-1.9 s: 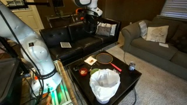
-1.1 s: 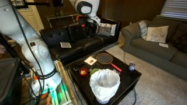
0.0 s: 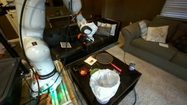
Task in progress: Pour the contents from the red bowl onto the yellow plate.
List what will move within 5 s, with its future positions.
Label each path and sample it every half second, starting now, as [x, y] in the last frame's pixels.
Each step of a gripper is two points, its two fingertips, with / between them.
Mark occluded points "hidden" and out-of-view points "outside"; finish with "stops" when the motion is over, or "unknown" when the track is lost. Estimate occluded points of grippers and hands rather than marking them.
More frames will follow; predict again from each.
gripper: [82, 51]/[78, 45] [79, 57]/[75, 52] [82, 63]/[79, 59] [83, 64]/[80, 59] [85, 68]/[81, 64] [86, 70]/[83, 66] [87, 72]/[84, 69] [88, 73]/[85, 69] [88, 74]/[85, 71] [88, 74]/[85, 71] [87, 73]/[86, 72]

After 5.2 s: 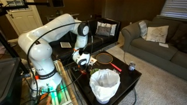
red bowl: [84, 71] [85, 69] [88, 66] [91, 65] [93, 66] [93, 66] [94, 67] [94, 67] [95, 67] stops
pale snack pieces: [84, 71] [85, 69] [87, 65] [91, 65] hidden hidden hidden hidden hidden hidden hidden
gripper: [87, 73]/[87, 72] [88, 70]/[88, 70] [91, 66]/[91, 66] [95, 66]/[95, 66] [95, 65]/[95, 65] [95, 65]/[95, 65] [96, 66]/[96, 66] [96, 65]/[96, 65] stops

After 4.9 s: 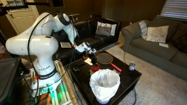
red bowl: [96, 68] [97, 67] [98, 66] [98, 65] [98, 65] [98, 65] [98, 64] [98, 63] [98, 62] [98, 64] [98, 65]
gripper: [98, 66]/[97, 66] [99, 64]/[99, 64] [100, 63]/[100, 63] [100, 60]/[100, 61] [100, 61]/[100, 61] [100, 61]/[100, 61] [100, 60]/[100, 60] [100, 58]/[99, 58] [100, 58]/[100, 58] [100, 58]/[100, 58] [100, 61]/[100, 61]

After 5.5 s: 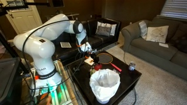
red bowl: [98, 67] [97, 67] [95, 67] [93, 66] [89, 65] [87, 67] [86, 68] [84, 70] stops
gripper: [100, 64]/[100, 64] [99, 65]/[99, 65] [97, 66]/[97, 66] [96, 65]/[95, 65] [93, 64]/[92, 64] [90, 65]/[90, 65] [88, 68]/[88, 68] [87, 68]/[87, 68] [88, 68]/[86, 69] [91, 64]/[86, 66] [94, 61]/[89, 63]

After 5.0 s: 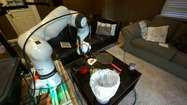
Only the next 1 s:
gripper: [94, 61]/[89, 63] [97, 61]/[91, 63] [97, 62]/[92, 62]

